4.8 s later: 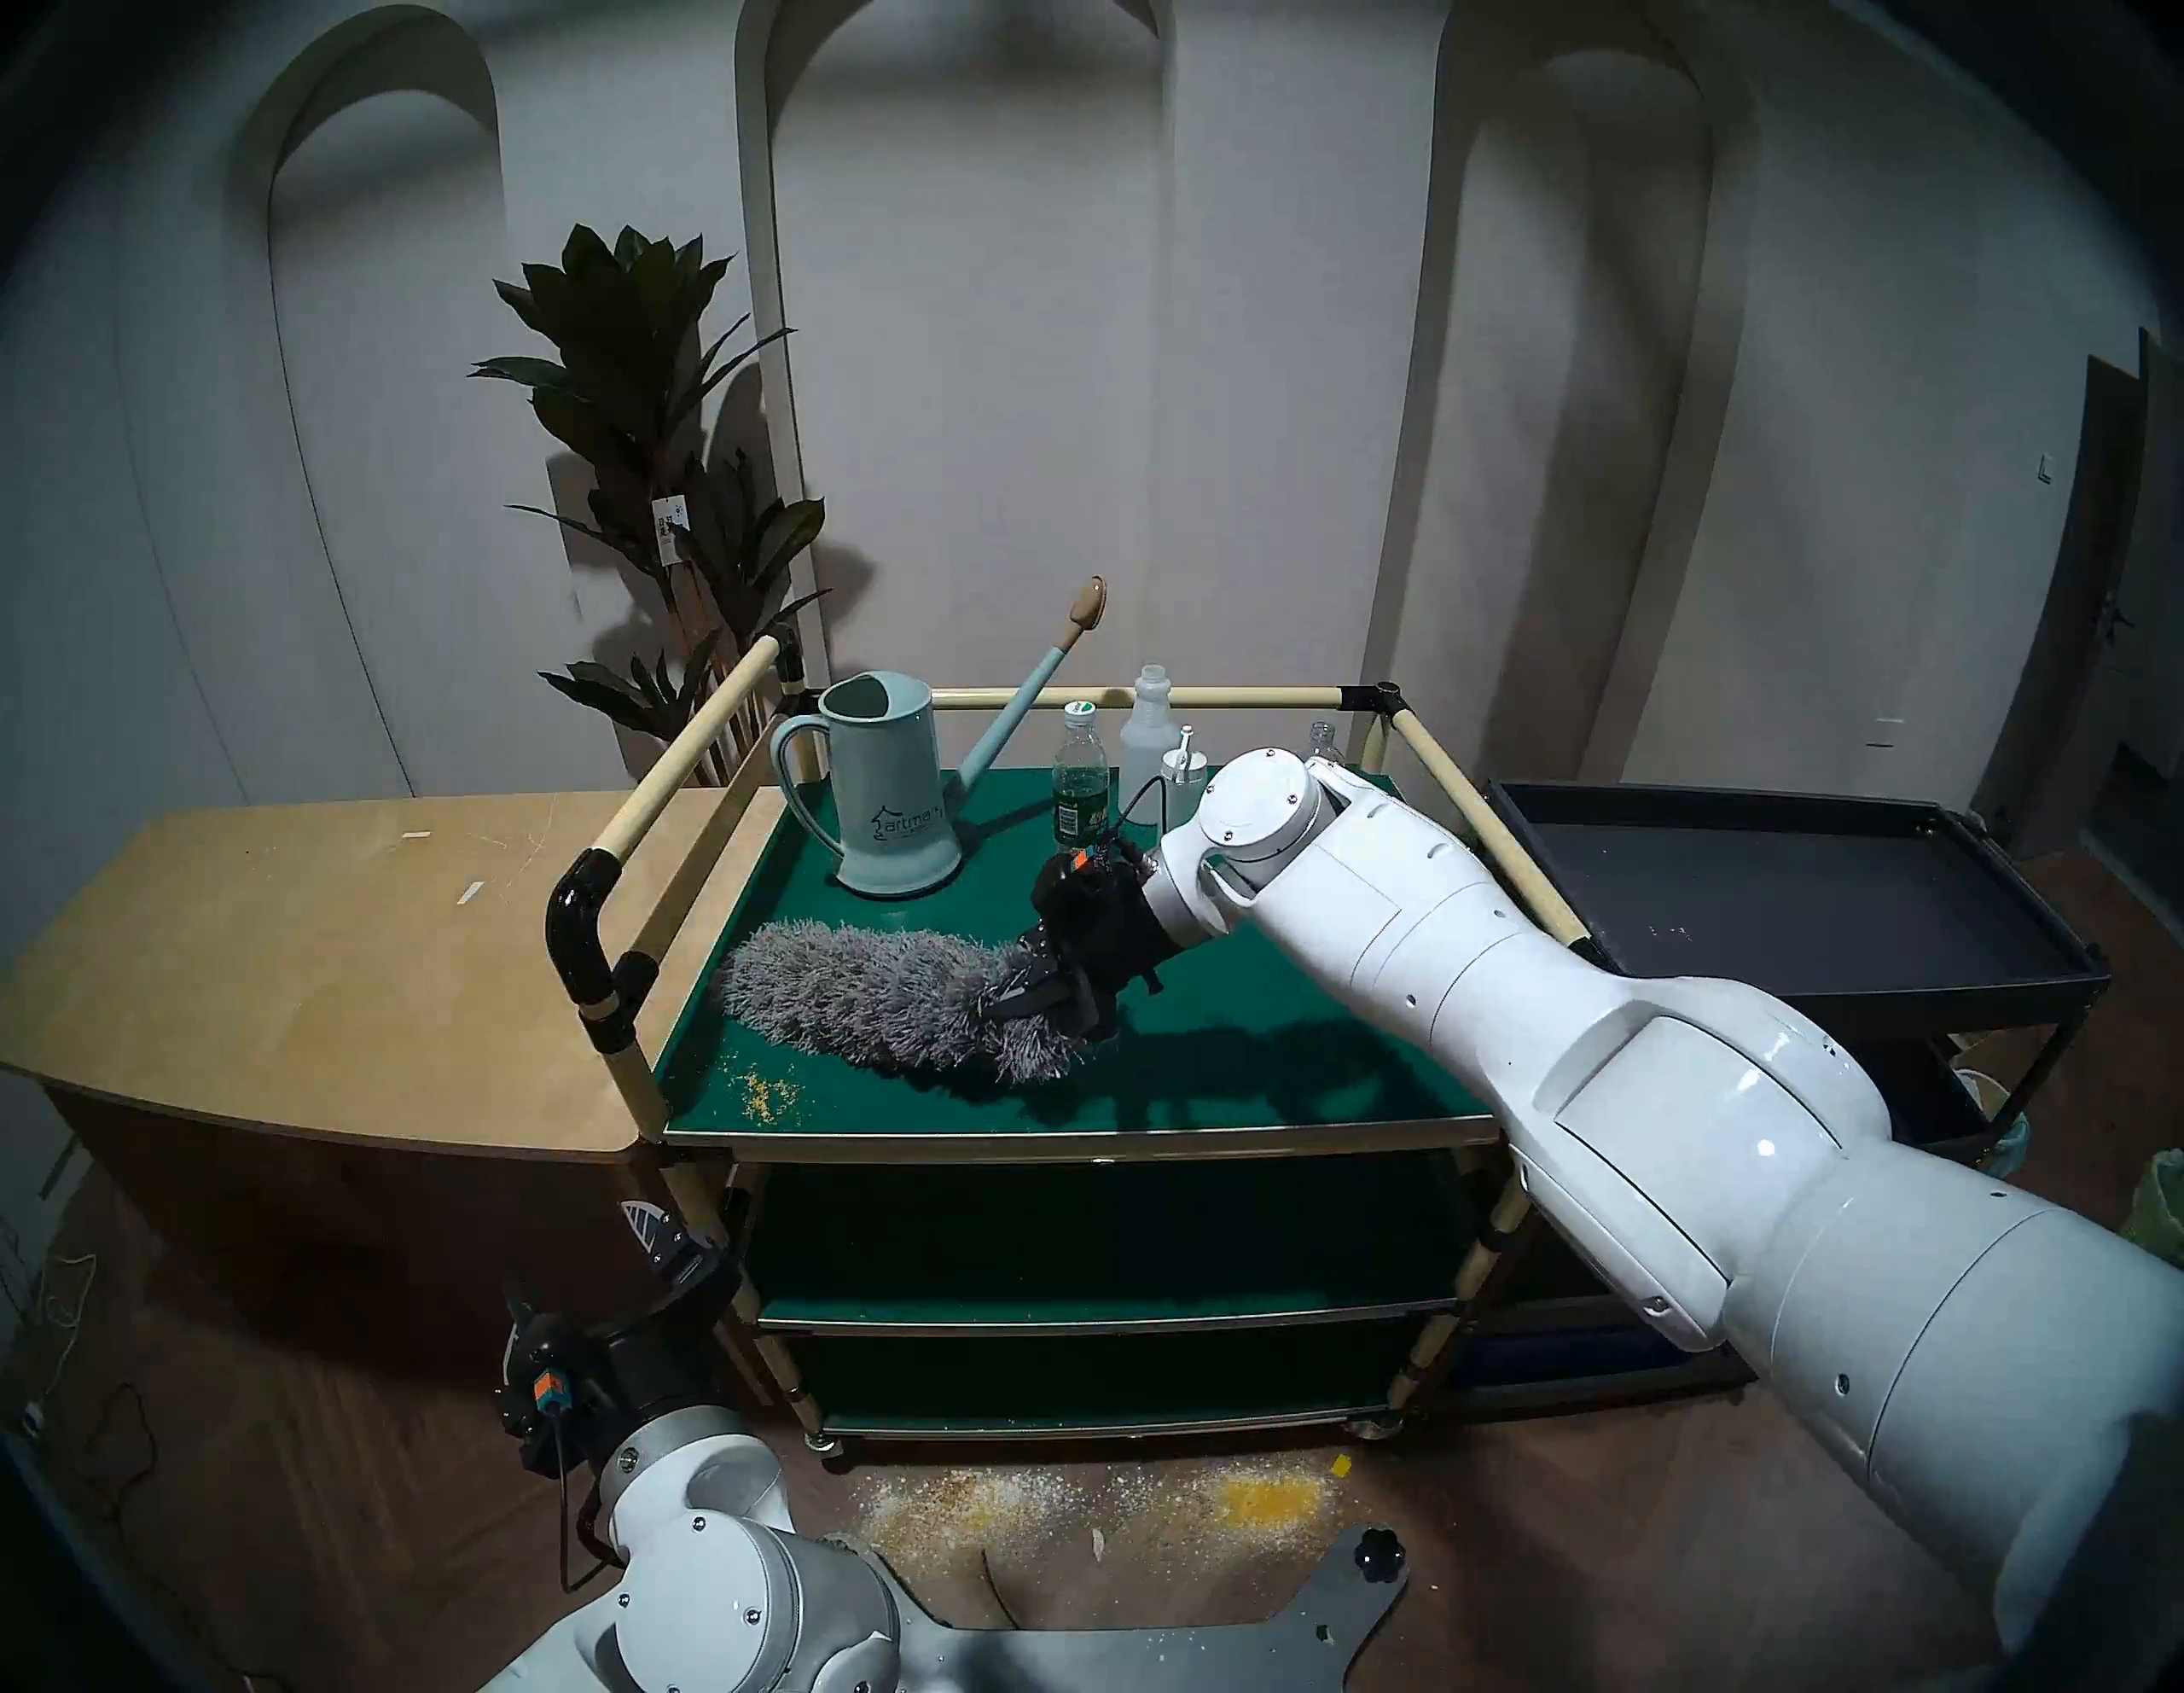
grey fluffy duster: (904, 1000) (904, 1029) (901, 1068) (876, 1156) (930, 1237) (904, 1108) (1012, 796) (1224, 610) (1469, 567) (1639, 619) (1698, 746)
yellow crumbs: (764, 1096) (762, 1099) (758, 1120) (877, 1429) (943, 1505) stops
robot's left gripper: (521, 1314)/(615, 1217) (546, 1314)/(639, 1217) (561, 1355)/(650, 1253) (587, 1335)/(676, 1237) (585, 1330)/(672, 1233) (564, 1279)/(655, 1180) (406, 1159)/(508, 1058) (409, 1022)/(526, 935) (523, 888)/(652, 828) (666, 817)/(800, 787) (747, 783)/(876, 781)
robot's right gripper: (969, 1012)/(970, 1015) (974, 1044)/(976, 1048) (973, 1109)/(975, 1112) (962, 1186)/(966, 1190) (945, 1244)/(949, 1249) (988, 1025)/(991, 1029) (1153, 708)/(1154, 712) (1385, 559)/(1386, 561) (1611, 532)/(1610, 534) (1772, 589)/(1771, 590) (1804, 727)/(1802, 728)

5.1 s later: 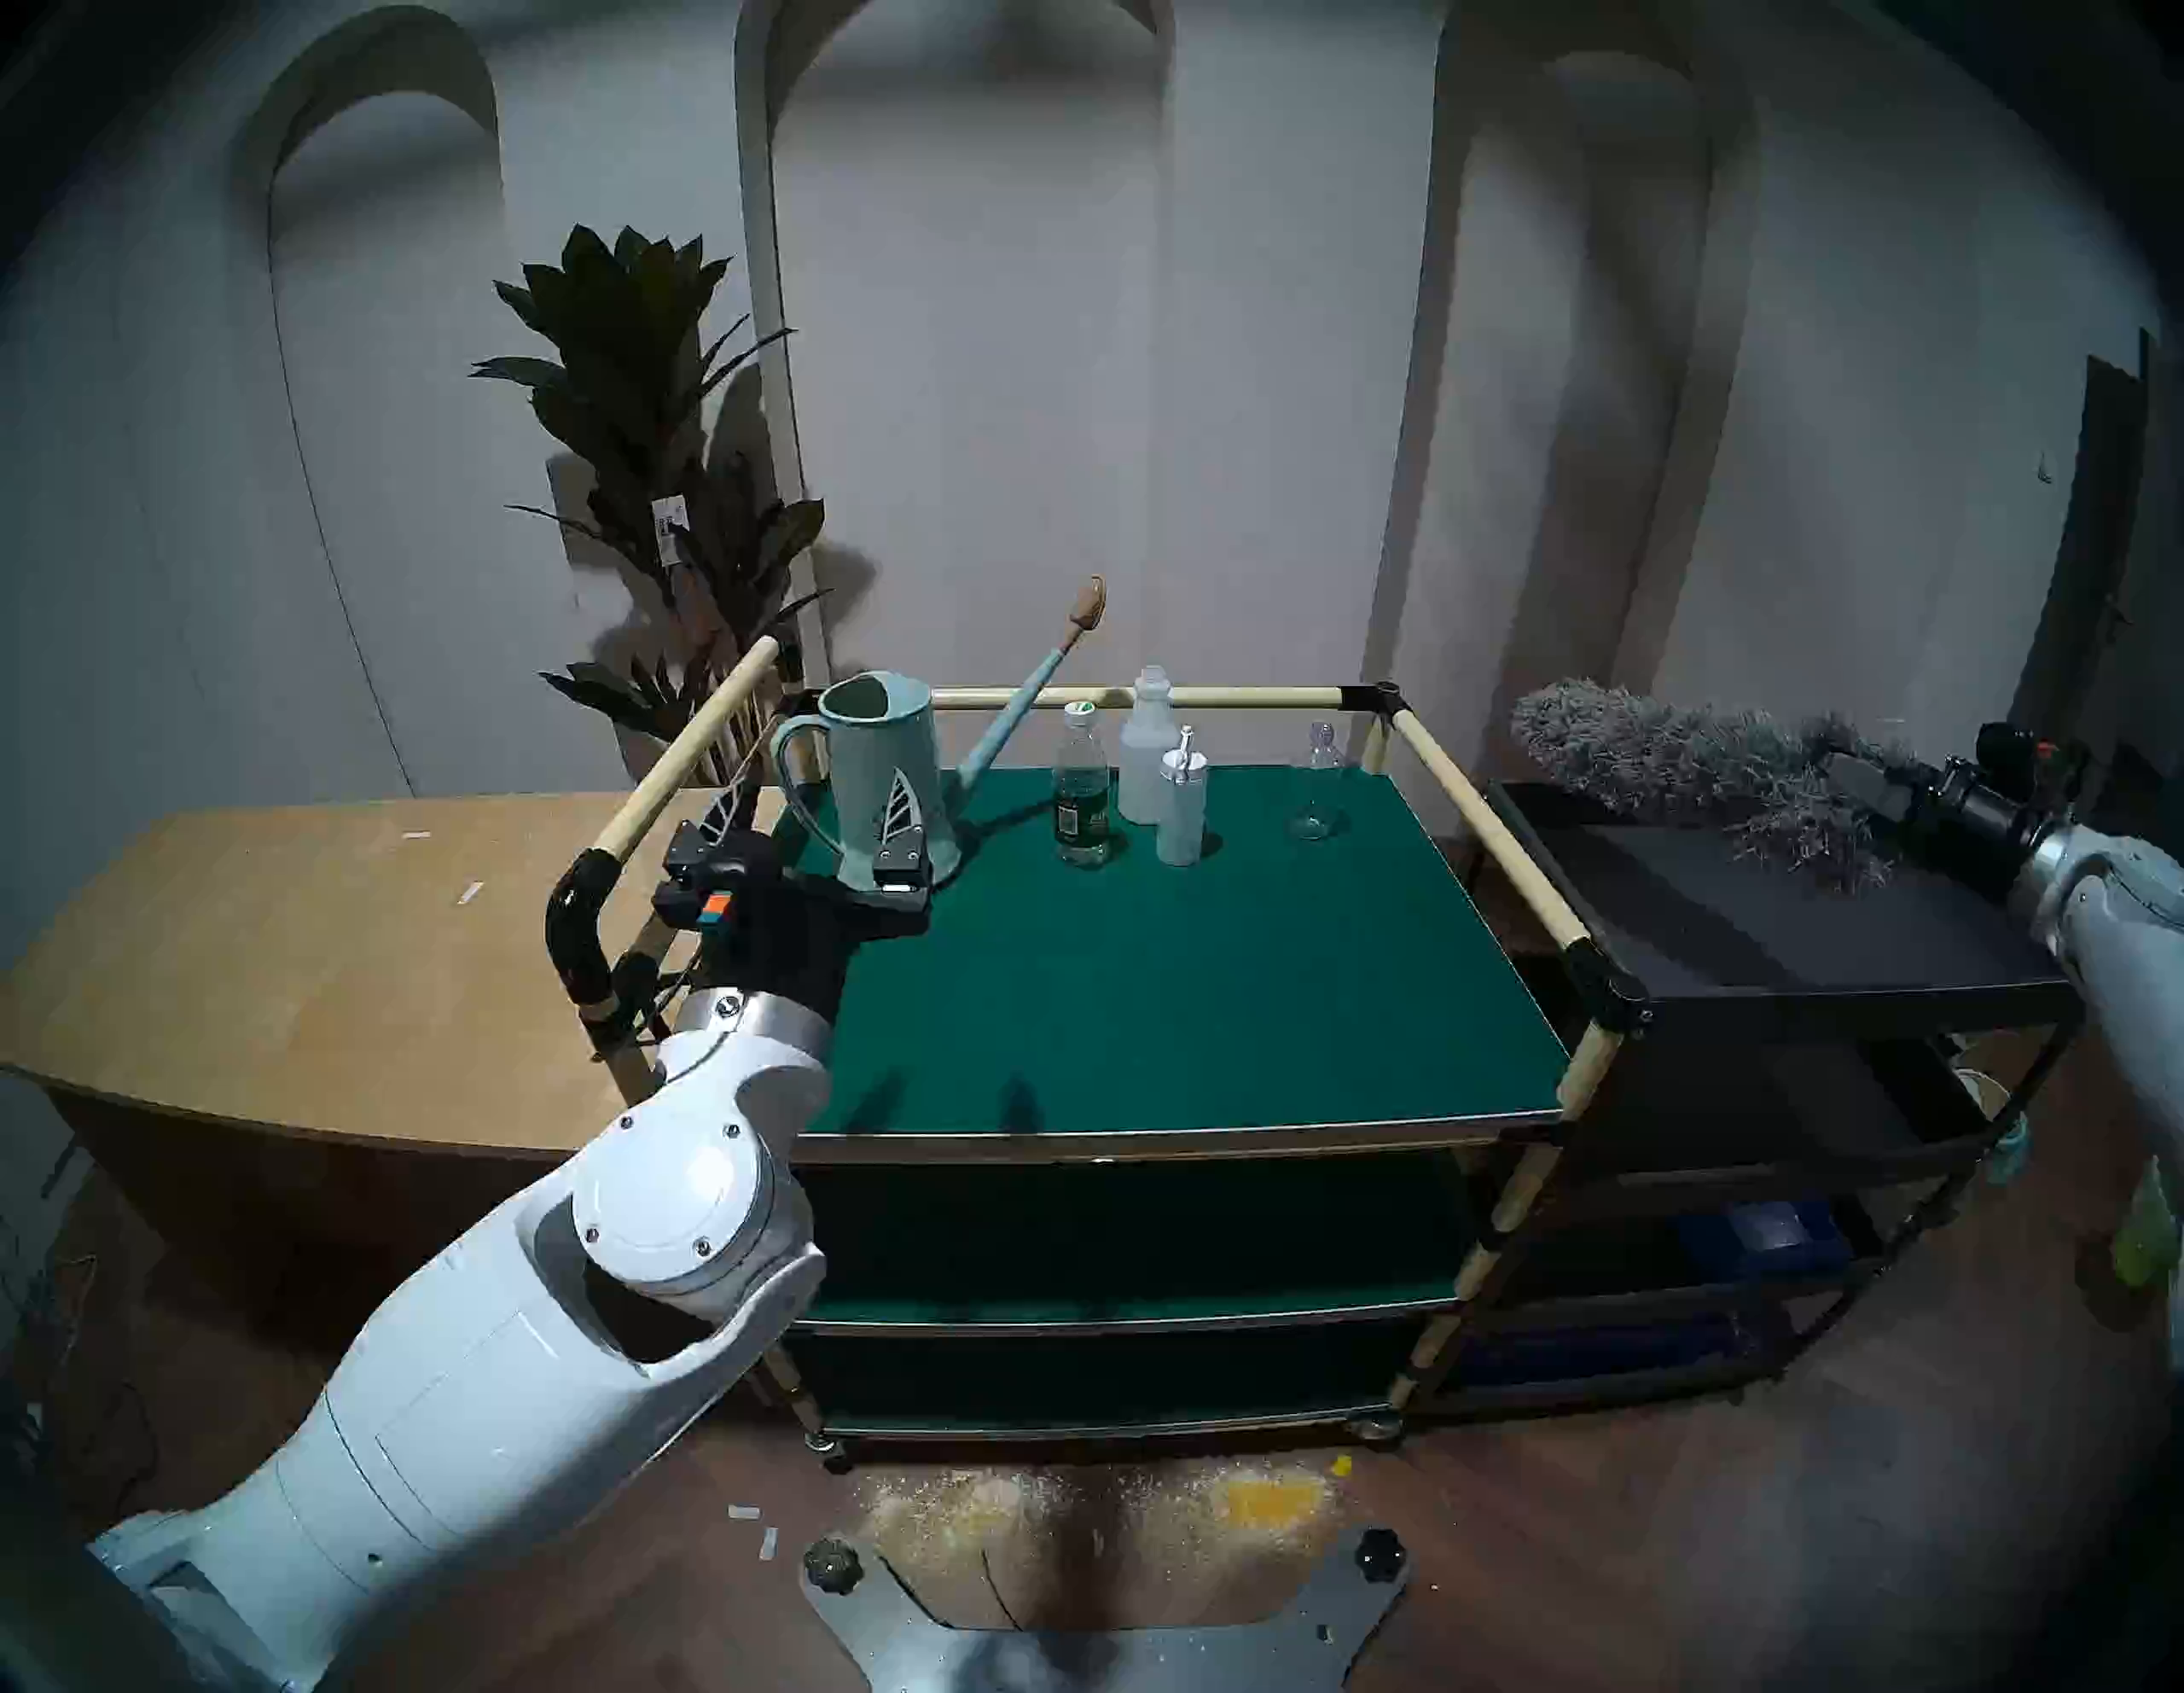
grey fluffy duster: (1710, 771) (1703, 829) (1672, 864) (1659, 874) (1662, 911) (1655, 922) stops
robot's left gripper: (757, 776)/(883, 777) (797, 757)/(912, 771) (843, 745)/(949, 764) (862, 736)/(962, 756) (870, 728)/(969, 748) (867, 722)/(966, 742) (868, 724)/(966, 743) (858, 720)/(956, 737) (812, 699)/(912, 709) (789, 752)/(887, 764) (795, 763)/(892, 768)
robot's right gripper: (1806, 745)/(1804, 745) (1789, 810)/(1787, 810) (1736, 848)/(1734, 848) (1709, 851)/(1706, 851) (1742, 862)/(1675, 865) (1764, 865)/(1682, 864) (1765, 874)/(1689, 861) (1766, 807)/(1698, 786) (1716, 653)/(1646, 634) (1547, 733)/(1469, 715) (1422, 817)/(1337, 802)

